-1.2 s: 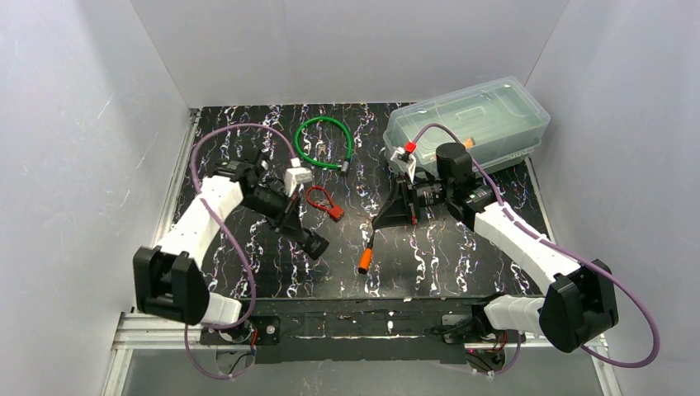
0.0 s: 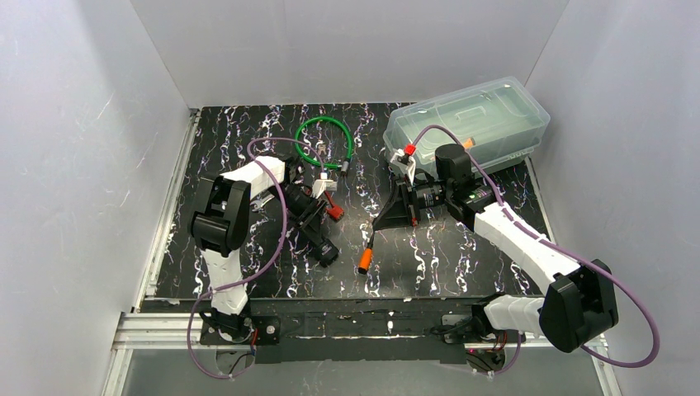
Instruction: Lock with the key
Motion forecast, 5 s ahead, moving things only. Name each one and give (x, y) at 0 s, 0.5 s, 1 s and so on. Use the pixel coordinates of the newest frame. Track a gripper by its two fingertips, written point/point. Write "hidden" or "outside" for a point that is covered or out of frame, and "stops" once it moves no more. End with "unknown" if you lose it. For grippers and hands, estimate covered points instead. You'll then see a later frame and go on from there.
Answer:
small key: (371, 224) (370, 223) (368, 219) (349, 226) (343, 227) (340, 227) (326, 225) (310, 228) (303, 234) stops
robot's left gripper: (317, 241)/(320, 244) (312, 236)/(319, 242) (305, 222)/(316, 230) (310, 204)/(312, 213) (330, 215)/(330, 220) (333, 220)/(333, 221) (320, 215)/(320, 215) (303, 225)/(303, 225) (302, 225)/(302, 225) (306, 230)/(309, 231) (295, 217)/(309, 226)
robot's right gripper: (373, 226)/(373, 226) (373, 226)/(373, 226) (372, 224)/(372, 224) (352, 232)/(352, 232) (345, 232)/(345, 232) (344, 232)/(344, 232) (346, 239)/(344, 223) (352, 242)/(354, 224) (353, 243)/(354, 224) (353, 244)/(354, 226) (367, 221)/(370, 205)

